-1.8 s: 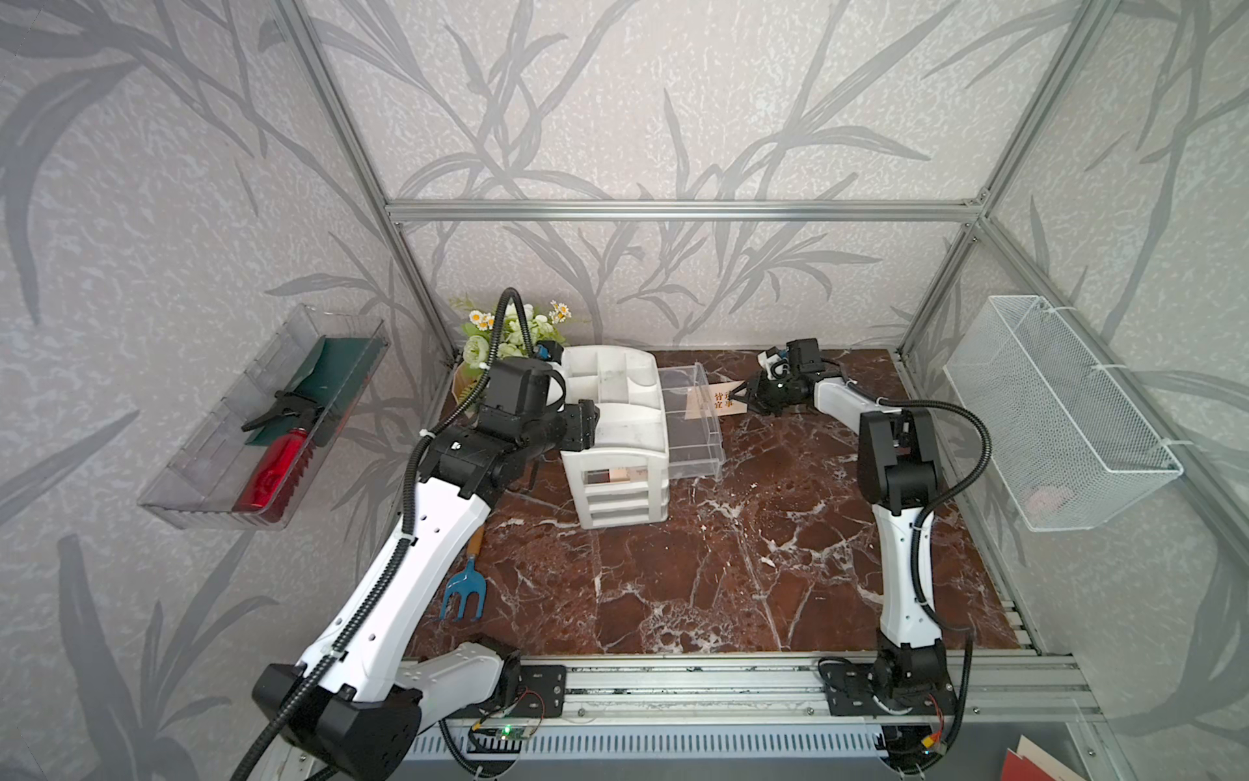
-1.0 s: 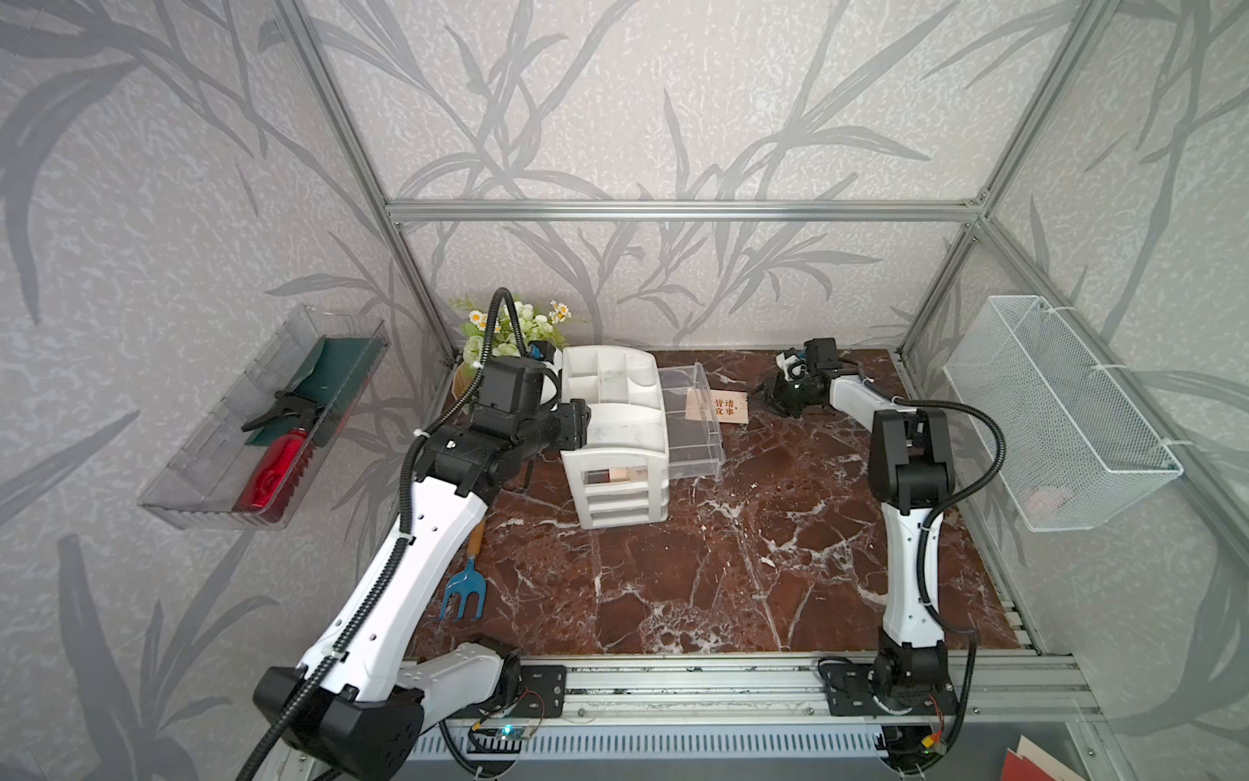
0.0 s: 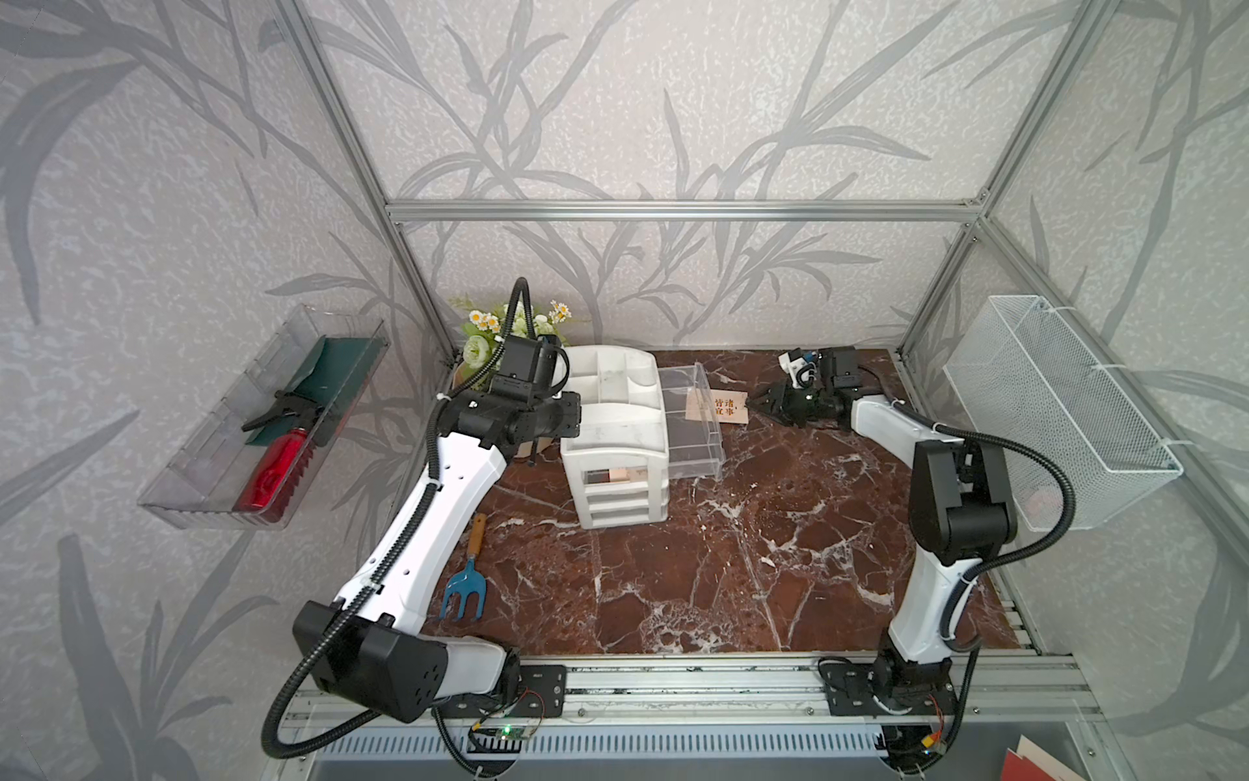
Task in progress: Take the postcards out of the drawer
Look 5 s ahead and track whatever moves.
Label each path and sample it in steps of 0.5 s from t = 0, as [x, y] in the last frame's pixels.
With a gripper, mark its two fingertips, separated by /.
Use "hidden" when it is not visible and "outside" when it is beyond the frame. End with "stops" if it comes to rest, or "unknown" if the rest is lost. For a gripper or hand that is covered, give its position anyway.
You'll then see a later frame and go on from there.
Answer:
clear plastic drawer: [677, 422] [676, 423] [678, 434] [671, 437] [652, 435] [638, 434] [623, 432] stops
right gripper: [749, 406]/[749, 398] [735, 411]/[735, 405] [729, 420]/[729, 414] [720, 424]/[720, 418] [701, 428]/[701, 422] [686, 431]/[686, 425] [672, 435]/[672, 429] [673, 445]/[673, 438] stops

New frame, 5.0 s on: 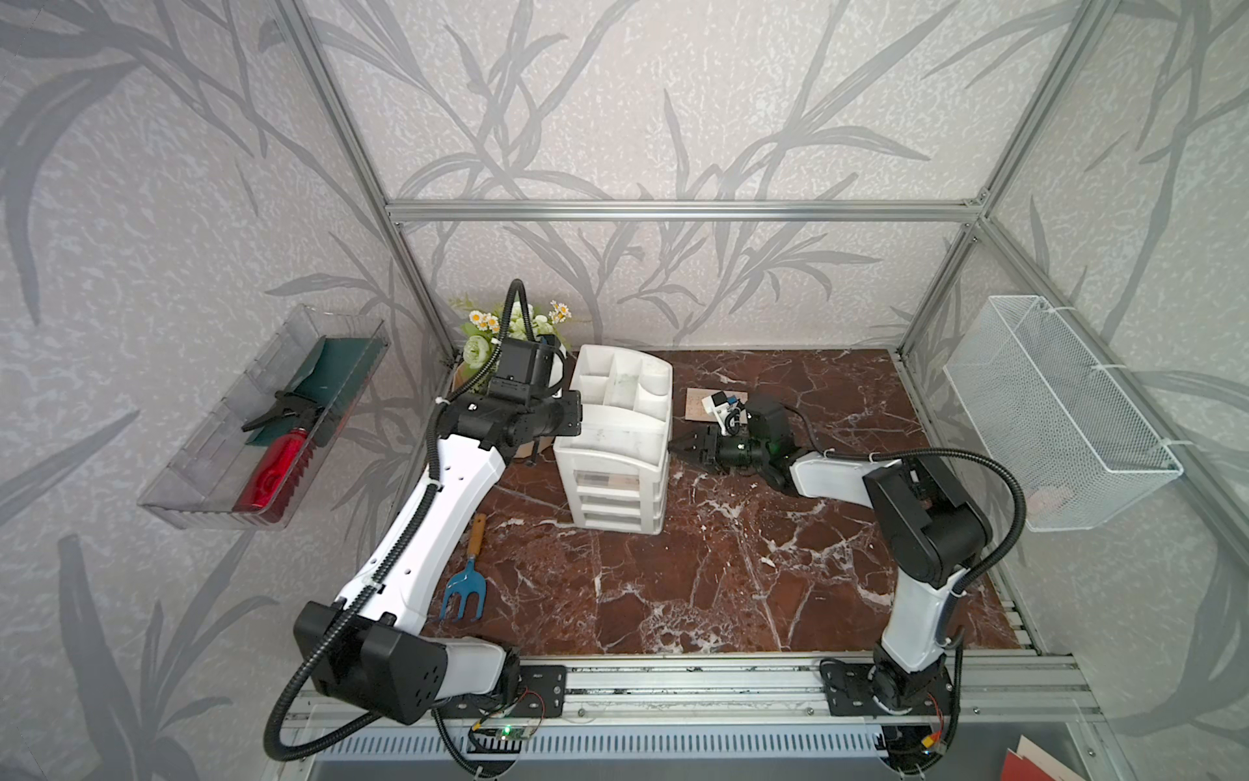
right gripper: [669, 451]/[669, 443] [667, 453]/[667, 443] [670, 457]/[670, 442] [671, 461]/[671, 441] [670, 457]/[670, 442] [670, 453]/[670, 444] [673, 450]/[673, 444] [678, 444]/[678, 438] [686, 432]/[686, 427] [691, 442]/[692, 430] [692, 456]/[694, 438]

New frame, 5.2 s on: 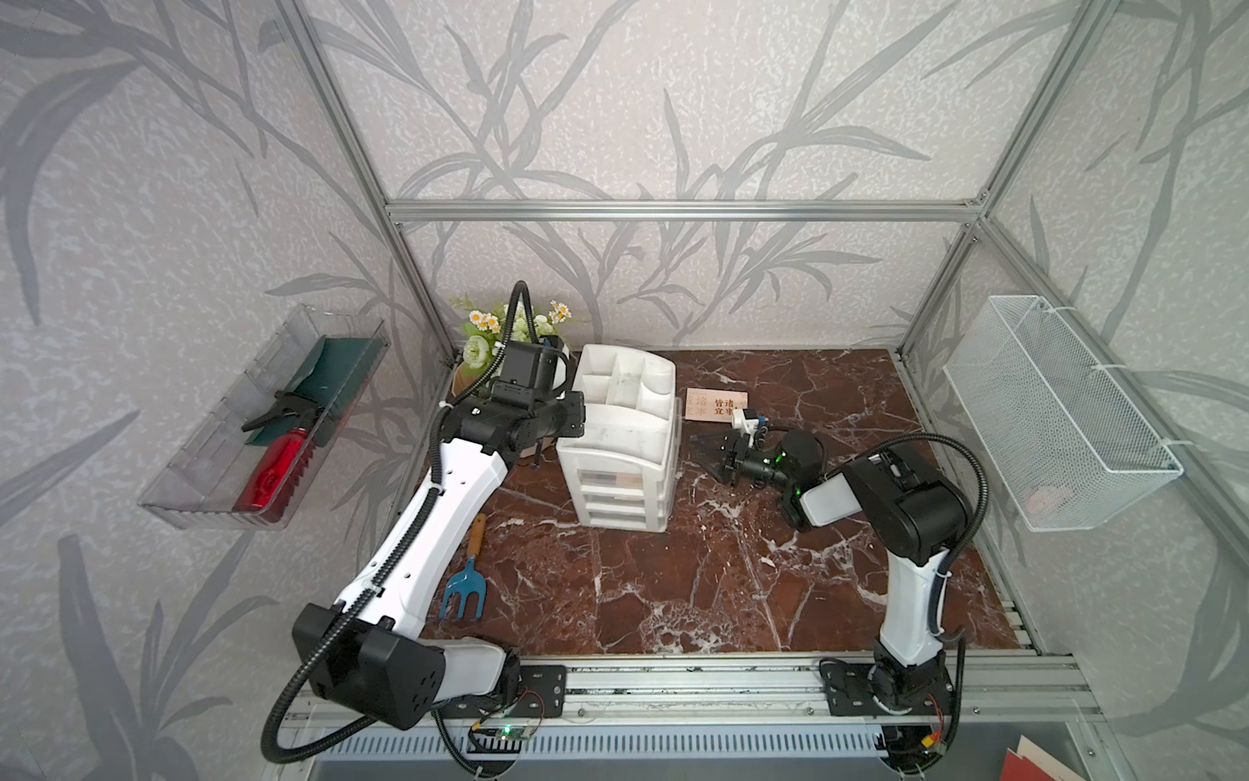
clear plastic drawer: [632, 449] [630, 451] [630, 451] [630, 451] [630, 451] [630, 451] [630, 451] [632, 451] [634, 451] [645, 451] [657, 449]

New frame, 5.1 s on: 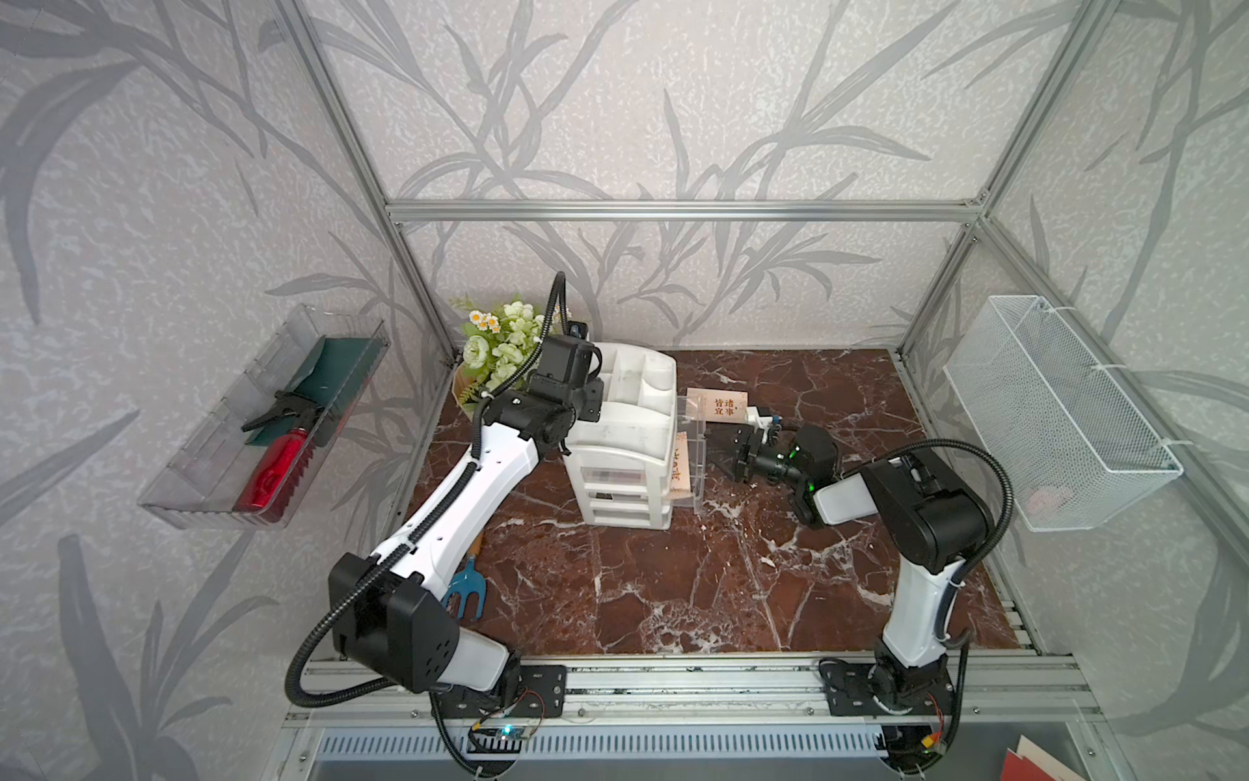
right gripper: [706, 449]/[706, 443] [716, 443]/[718, 432] [709, 458]/[711, 444] [704, 460]/[705, 446] [703, 455]/[703, 447] [703, 455]/[703, 449] [706, 455]/[706, 449] [714, 453]/[714, 447] [722, 433]/[722, 426] [716, 428]/[716, 422] [716, 418]/[718, 412]

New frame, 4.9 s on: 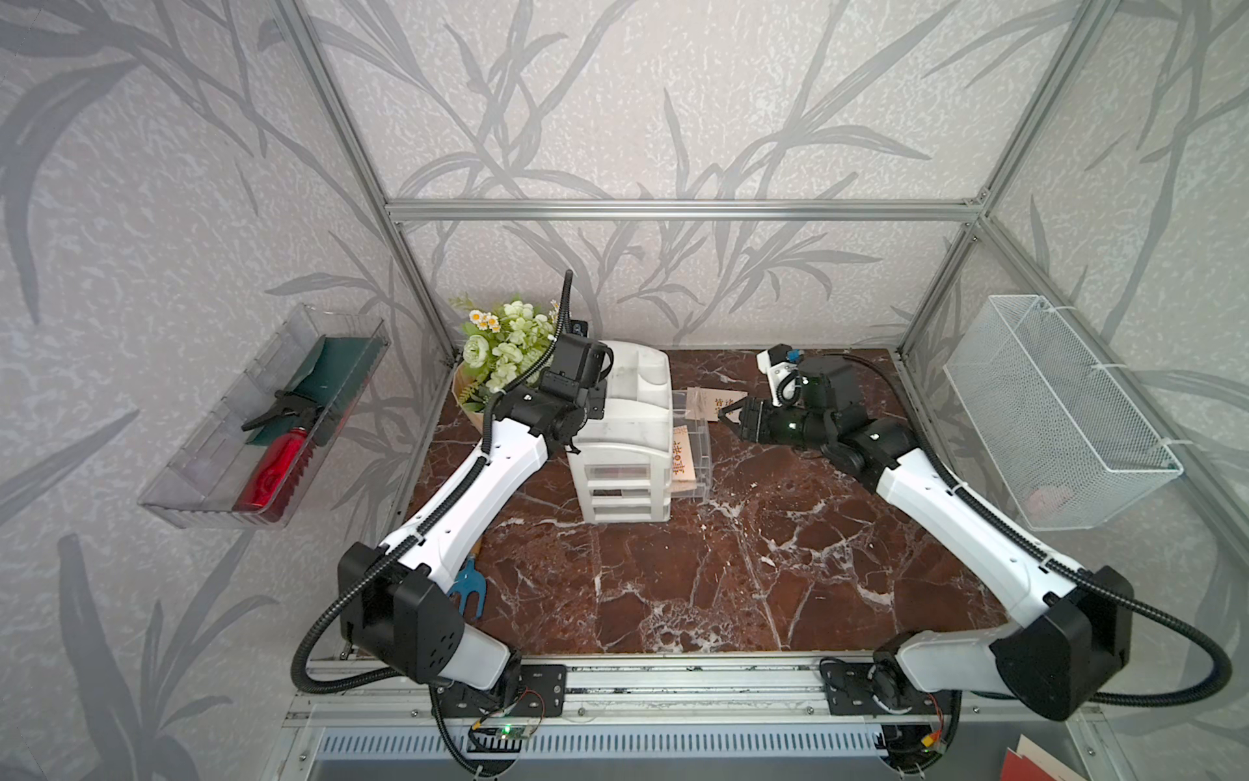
right gripper: [718, 416]/[720, 410] [705, 435]/[705, 426] [701, 441]/[699, 433] [700, 441]/[698, 433] [703, 441]/[702, 433] [707, 441]/[705, 433] [716, 441]/[714, 433] [698, 446]/[695, 437] [689, 461]/[683, 451] stops

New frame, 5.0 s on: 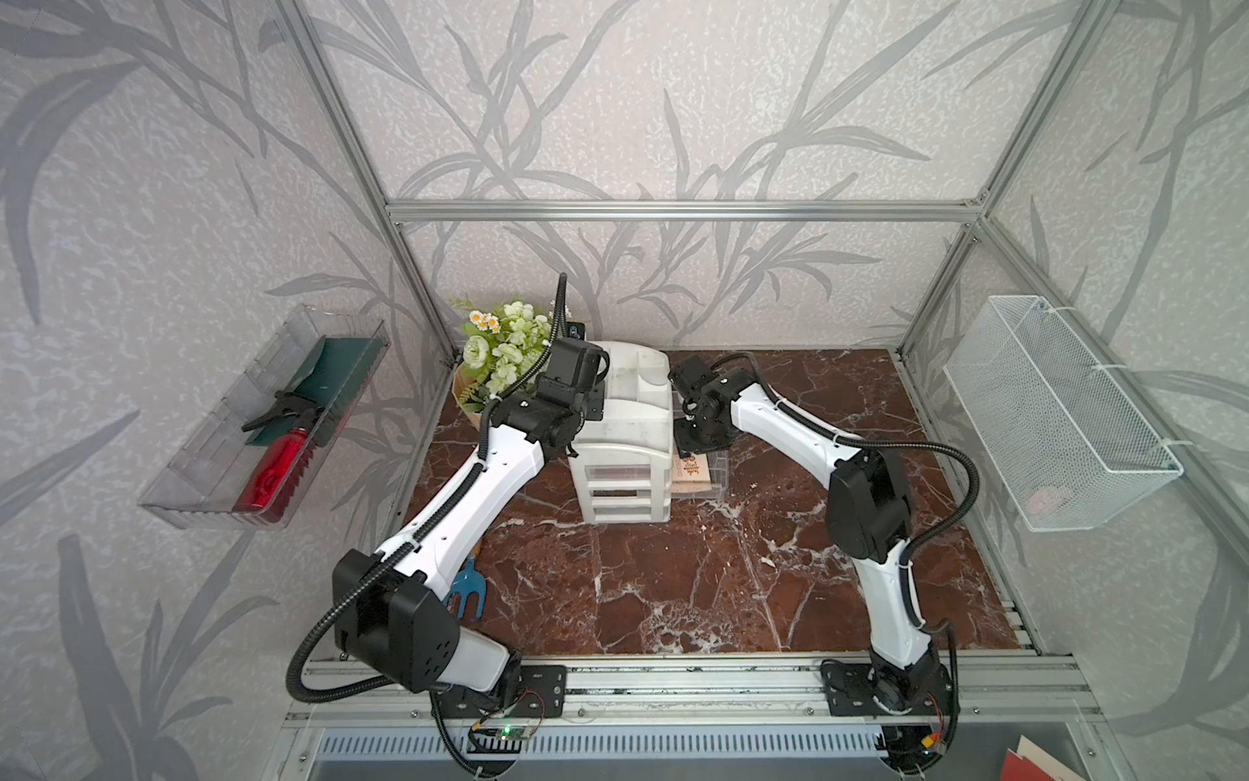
peach postcard with red characters: [687, 455] [680, 455] [667, 455] [663, 455] [665, 455] [684, 443] [702, 432] [720, 420] [712, 437] [702, 475] [695, 547]
left gripper: [601, 414]/[603, 392] [601, 414]/[603, 392] [601, 414]/[603, 392] [599, 414]/[601, 392] [599, 414]/[601, 392] [609, 411]/[613, 392] [619, 407]/[625, 391] [628, 404]/[636, 390] [661, 422]/[666, 411] [687, 436]/[689, 429] [687, 439]/[689, 433]
right gripper: [683, 457]/[677, 447] [679, 459]/[675, 451] [675, 457]/[673, 449] [675, 453]/[673, 447] [675, 451]/[673, 445] [695, 438]/[693, 432] [714, 425]/[714, 419] [734, 412]/[734, 406] [721, 426]/[721, 420] [709, 437]/[709, 431] [706, 437]/[706, 430]

